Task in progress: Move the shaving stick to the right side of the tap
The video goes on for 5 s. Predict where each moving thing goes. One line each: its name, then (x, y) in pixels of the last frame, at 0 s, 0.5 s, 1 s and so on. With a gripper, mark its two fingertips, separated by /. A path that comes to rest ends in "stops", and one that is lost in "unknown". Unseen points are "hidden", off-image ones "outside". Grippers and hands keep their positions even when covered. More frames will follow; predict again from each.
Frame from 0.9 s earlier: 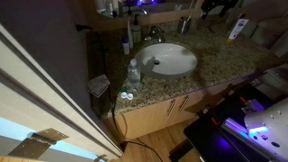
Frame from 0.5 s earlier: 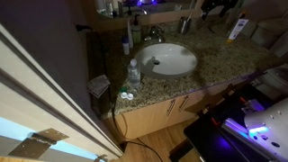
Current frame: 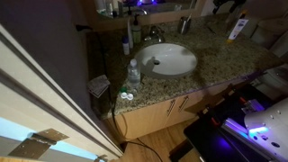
dark shaving razor: (211, 30) (211, 30) (211, 30) (211, 30) (211, 30) (211, 30) (211, 30) (211, 30) (210, 30) (210, 27) (213, 15)
gripper: (230, 11)/(215, 13) (236, 6)/(221, 7) (230, 10)/(218, 11) (228, 11)/(216, 13) (225, 16)/(213, 20) (223, 20)/(212, 24) (219, 27)/(208, 29) (216, 28)/(205, 29) (212, 30)/(205, 31) (210, 30)/(208, 30) (211, 20)/(209, 20)

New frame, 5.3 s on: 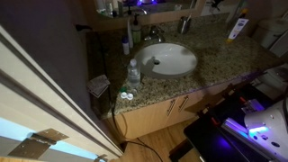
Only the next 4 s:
dark shaving razor: (215, 6) hidden hidden (204, 9) (195, 19) (188, 26) (183, 32) (180, 35) (177, 36)
gripper: (214, 7)/(213, 7) outside (216, 1)/(216, 1) (198, 8)/(197, 9) (192, 19)/(192, 20) (186, 26)/(185, 27) (183, 33)/(182, 34) (175, 35)/(174, 36) (176, 23)/(173, 28)

